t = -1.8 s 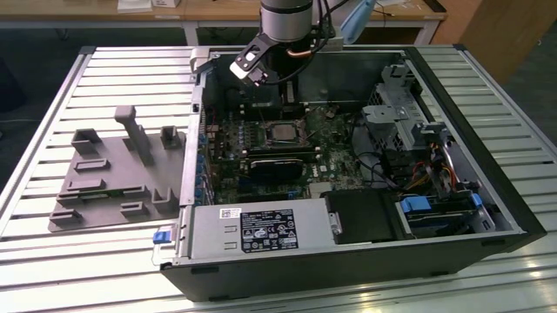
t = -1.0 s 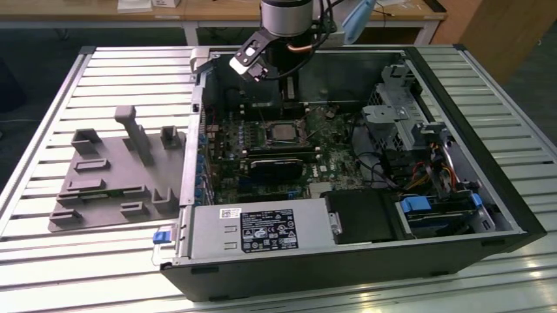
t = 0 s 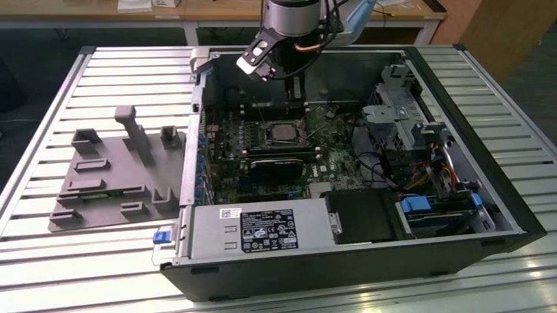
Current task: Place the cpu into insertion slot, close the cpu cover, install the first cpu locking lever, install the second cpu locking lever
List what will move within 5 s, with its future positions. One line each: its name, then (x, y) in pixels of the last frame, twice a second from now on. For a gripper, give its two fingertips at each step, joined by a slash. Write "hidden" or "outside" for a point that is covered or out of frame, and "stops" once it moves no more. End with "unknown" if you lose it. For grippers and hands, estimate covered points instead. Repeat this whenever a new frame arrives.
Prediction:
gripper: (293, 117)/(293, 117) (300, 117)/(300, 117) (305, 117)/(305, 117) (306, 116)/(306, 116) (306, 116)/(306, 115) (310, 115)/(310, 115) (317, 115)/(317, 115) (324, 115)/(324, 115) (331, 115)/(330, 115) stops

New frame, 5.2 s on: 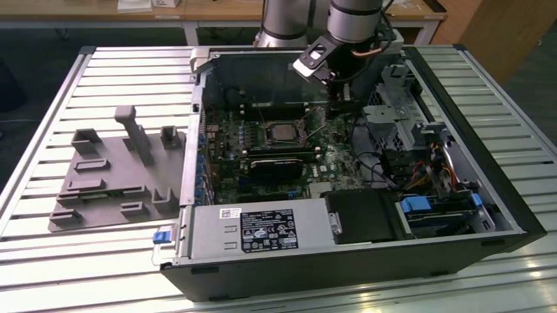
metal cpu locking lever: (315, 131) (315, 131) (315, 131) (315, 131) (315, 131) (315, 131) (315, 131) (312, 131) (309, 130) (306, 129) (303, 129)
gripper: (330, 119)/(330, 119) (329, 119)/(329, 119) (329, 117)/(329, 117) (329, 118)/(329, 118) (329, 118)/(329, 118) (328, 118)/(328, 118) (325, 118)/(325, 118) (319, 118)/(319, 118) (314, 118)/(314, 118) (308, 118)/(308, 118) (302, 118)/(302, 118)

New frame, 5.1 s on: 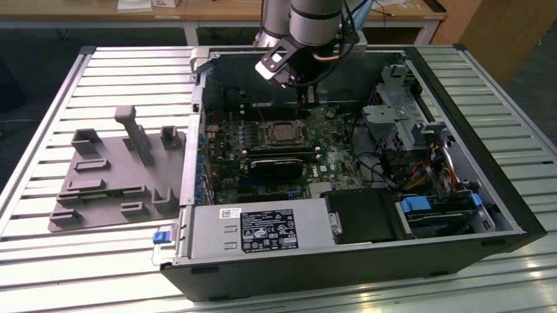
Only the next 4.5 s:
gripper: (301, 118)/(301, 118) (298, 118)/(298, 118) (295, 119)/(295, 119) (292, 122)/(292, 122) (290, 124)/(290, 124) (288, 126)/(288, 126) stops

